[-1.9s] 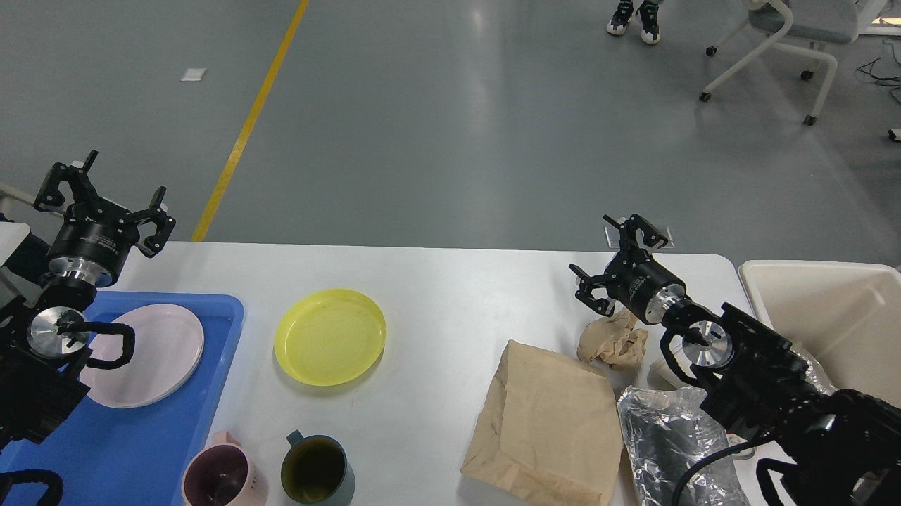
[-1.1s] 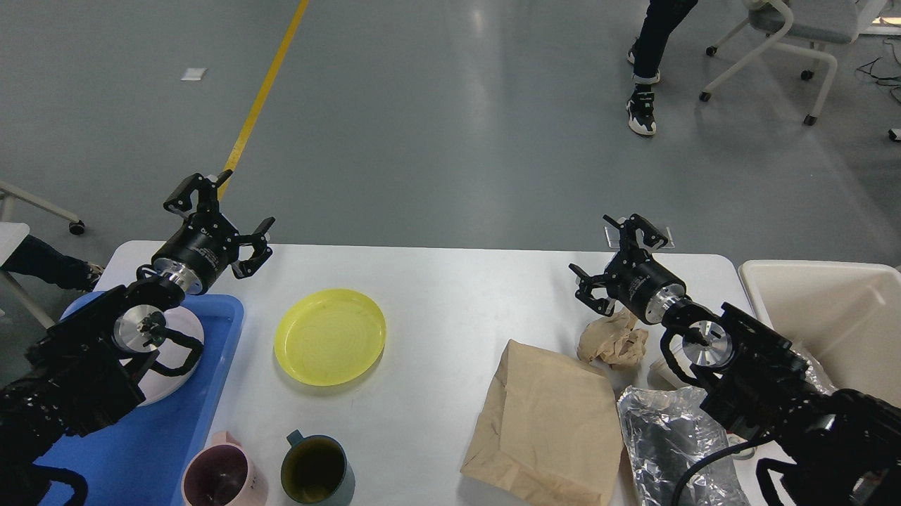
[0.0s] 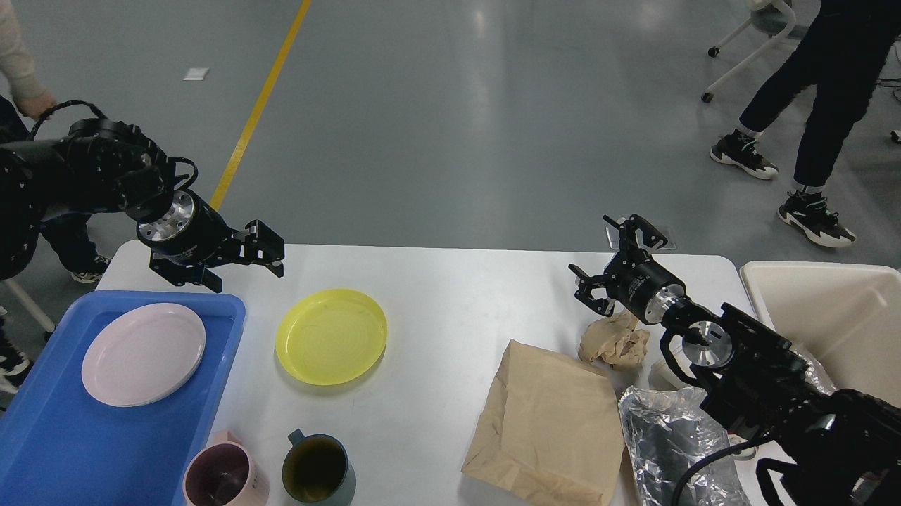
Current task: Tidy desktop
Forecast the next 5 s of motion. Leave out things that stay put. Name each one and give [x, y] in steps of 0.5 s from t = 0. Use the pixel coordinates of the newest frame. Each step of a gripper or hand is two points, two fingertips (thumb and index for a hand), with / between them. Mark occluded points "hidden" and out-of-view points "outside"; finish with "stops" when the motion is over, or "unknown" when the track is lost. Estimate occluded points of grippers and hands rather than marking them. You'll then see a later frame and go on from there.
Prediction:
pink mug: [221, 474] [221, 474] [221, 474] [221, 474] [221, 474] [221, 474] [221, 473] [217, 463] [160, 397] [56, 417] [24, 454]
hand on the left: [54, 110]/[45, 121] [114, 110]/[106, 121] [174, 114]/[174, 125] [144, 19]/[147, 38] outside outside outside outside outside outside outside
hand on the right: outside outside [221, 38]/[231, 38] [382, 48]/[395, 53] outside outside outside outside outside outside outside
robot's left gripper: [278, 271]/[222, 284] [278, 359]/[209, 364] [251, 375]/[179, 375] [211, 447]/[136, 453] [235, 465]/[167, 471] [214, 489]/[172, 491] [182, 492]/[182, 492] [194, 472]/[194, 472] [162, 393]/[162, 393] outside outside

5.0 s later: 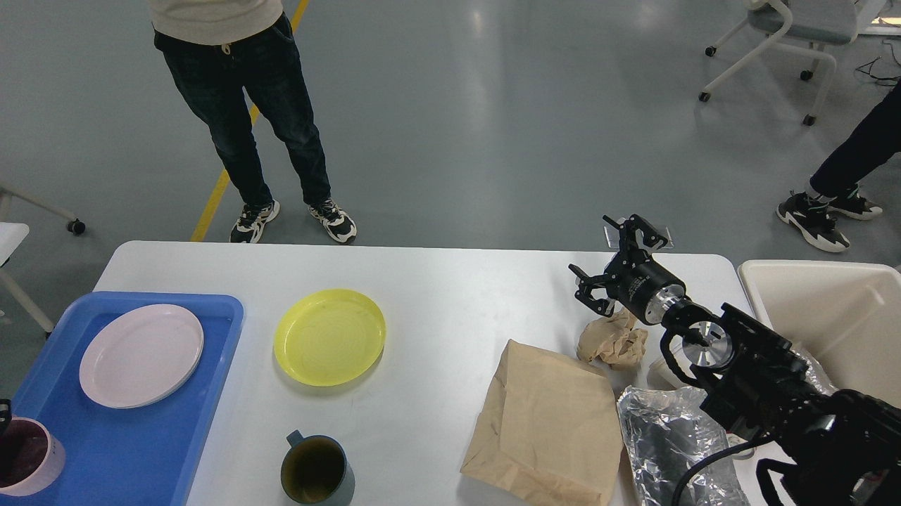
dark teal mug: [317, 471] [317, 471] [317, 471] [317, 471] [317, 471] [317, 471] [317, 471] [316, 471] [313, 477] [315, 483] [308, 433]
hand on the left: outside outside outside outside outside outside [318, 4]/[332, 11] [367, 10]/[378, 24] [439, 13]/[449, 29] [475, 5]/[482, 18] [482, 25]/[490, 42]
robot's left gripper: outside outside outside [24, 429]/outside [205, 383]/[130, 385] [260, 396]/[192, 387] [300, 455]/[237, 446] [300, 464]/[241, 454] [269, 497]/[269, 497] [278, 491]/[278, 491] [272, 442]/[272, 442]

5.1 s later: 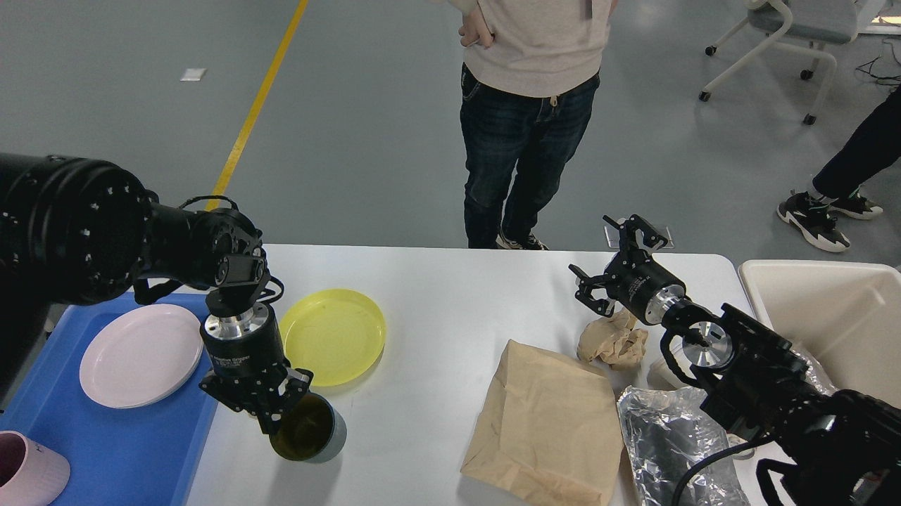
dark teal mug: [307, 427] [223, 387] [142, 438] [116, 460] [107, 466] [96, 478] [89, 471] stops
hand on the left: [483, 27]/[491, 45] [495, 27]/[501, 44] [548, 18]/[551, 33] [565, 8]/[568, 19] [553, 1]/[556, 8] outside outside [593, 1]/[598, 10] [606, 2]/[614, 13] [596, 2]/[603, 12] [585, 1]/[592, 11]
hand on the right: [614, 3]/[610, 14] [626, 15]/[620, 29] [682, 28]/[672, 45] [697, 30]/[686, 47] [681, 22]/[672, 39] outside outside [722, 6]/[712, 18] [734, 9]/[724, 22] [722, 10]/[712, 22] [709, 7]/[700, 19]
robot's left gripper: [271, 432]/[271, 432] [178, 385]/[178, 385] [95, 460]/[95, 460] [68, 482]/[68, 482] [74, 482]/[61, 486] [94, 463]/[28, 487] [128, 332]/[55, 340] [242, 242]/[183, 230] [302, 317]/[253, 311] [277, 332]/[226, 329] [294, 356]/[255, 358]

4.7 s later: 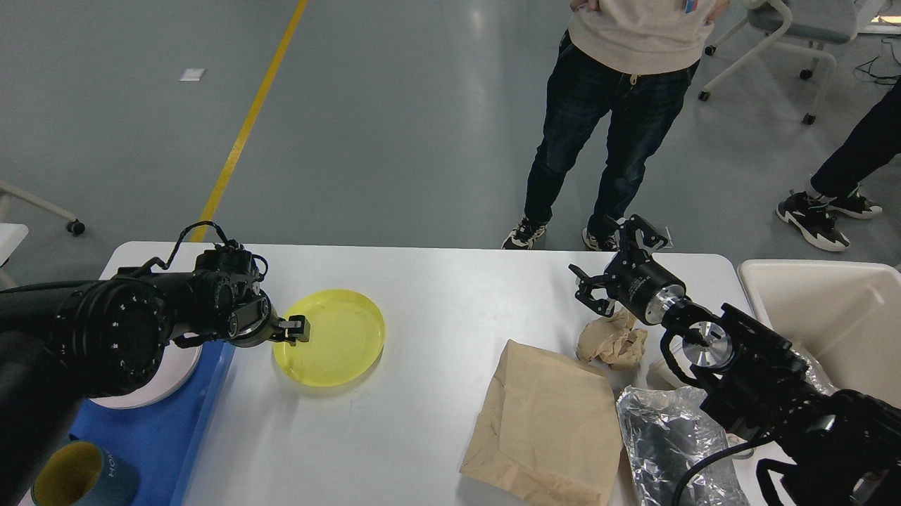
yellow plate: [329, 337] [329, 337] [329, 384] [328, 404] [291, 357] [209, 286] [143, 284] [140, 315] [137, 347] [141, 354] [141, 354]
hand on the left: [590, 1]/[597, 11] [581, 1]/[588, 11] [596, 4]/[602, 17] [619, 6]/[624, 22] [641, 8]/[645, 26] [664, 10]/[668, 30] [672, 12]/[676, 32] [659, 14]/[664, 35] [647, 17]/[651, 38] [695, 19]/[698, 42] [735, 24]/[729, 45]
hand on the right: [717, 10]/[705, 24] [703, 4]/[695, 15] outside outside outside [788, 4]/[794, 13] outside outside outside outside outside
robot's left gripper: [289, 338]/[238, 338] [291, 368]/[259, 369] [280, 386]/[270, 386] [267, 402]/[267, 402] [265, 336]/[265, 336] [194, 258]/[194, 258] [35, 304]/[35, 304] [51, 350]/[51, 350] [80, 337]/[32, 355] [95, 274]/[39, 307] [156, 203]/[139, 251]

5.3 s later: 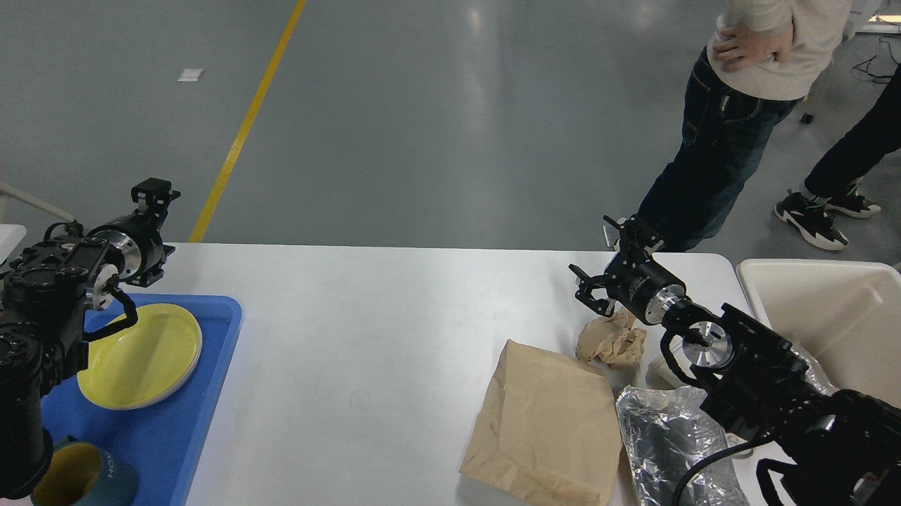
hand on the left: [732, 28]/[715, 46] [761, 57]/[743, 73] [757, 58]/[737, 72] [756, 39]/[739, 57] [759, 28]/[742, 45] [756, 24]/[740, 40] [746, 4]/[731, 21] [756, 6]/[741, 23] [784, 24]/[767, 40] [787, 27]/[769, 42] [779, 27]/[761, 42]
robot's left gripper: [175, 196]/[170, 246] [173, 161]/[194, 211] [206, 134]/[241, 180] [220, 146]/[257, 189] [230, 172]/[266, 212] [193, 153]/[239, 187] [180, 151]/[230, 182] stops
robot's right gripper: [601, 217]/[570, 261] [601, 217]/[570, 261] [601, 217]/[570, 261] [601, 217]/[570, 261] [601, 217]/[570, 261] [601, 217]/[570, 261] [601, 217]/[570, 261] [601, 217]/[570, 261] [692, 172]/[657, 218] [711, 177]/[676, 223] [712, 181]/[675, 226]

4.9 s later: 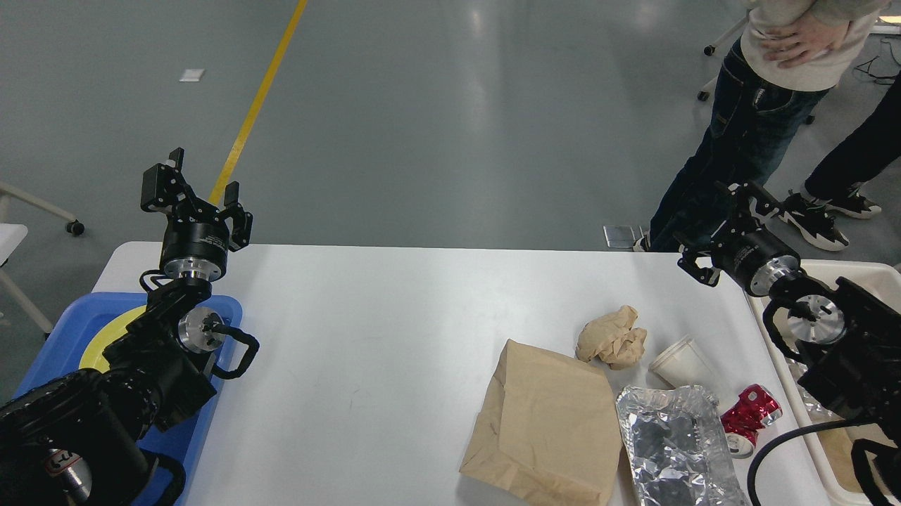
hand on the left: [780, 27]/[762, 42] [776, 27]/[759, 42] [788, 44]/[769, 60] [798, 69]/[779, 84] outside [831, 56]/[812, 66] [806, 36]/[788, 50] [792, 21]/[776, 38] stops
robot's right gripper: [711, 182]/[675, 227] [731, 179]/[694, 225] [732, 170]/[734, 223] [657, 218]/[704, 246] [633, 256]/[692, 271] [552, 270]/[614, 267] [525, 336]/[584, 329] [496, 387]/[556, 386] [484, 407]/[541, 413] [479, 403]/[533, 413] [481, 402]/[534, 414]

